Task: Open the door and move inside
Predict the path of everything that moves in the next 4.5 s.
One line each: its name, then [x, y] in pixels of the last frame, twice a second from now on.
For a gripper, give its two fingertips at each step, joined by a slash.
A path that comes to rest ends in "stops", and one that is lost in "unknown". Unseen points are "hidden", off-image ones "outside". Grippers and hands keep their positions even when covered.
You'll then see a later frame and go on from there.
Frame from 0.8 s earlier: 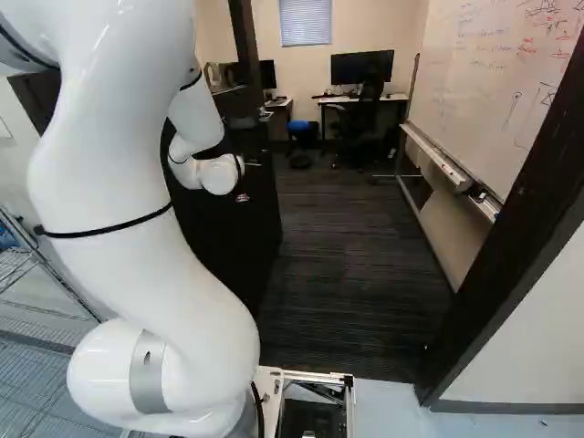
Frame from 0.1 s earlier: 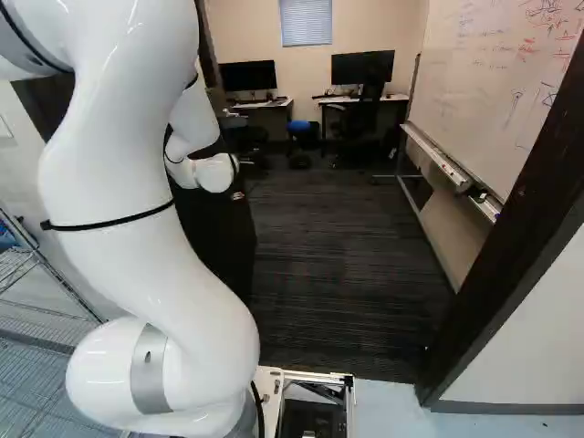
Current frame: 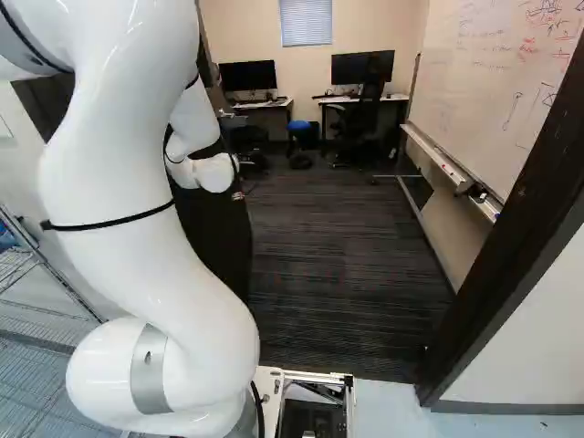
black two-finger gripper: [217, 149]/[259, 151] [226, 149]/[268, 151] [235, 150]/[277, 152] [247, 151]/[290, 152] [257, 152]/[301, 153] [256, 156]/[302, 157] [255, 161]/[302, 162] [250, 170]/[300, 172] [240, 187]/[297, 188] [232, 199]/[295, 201]

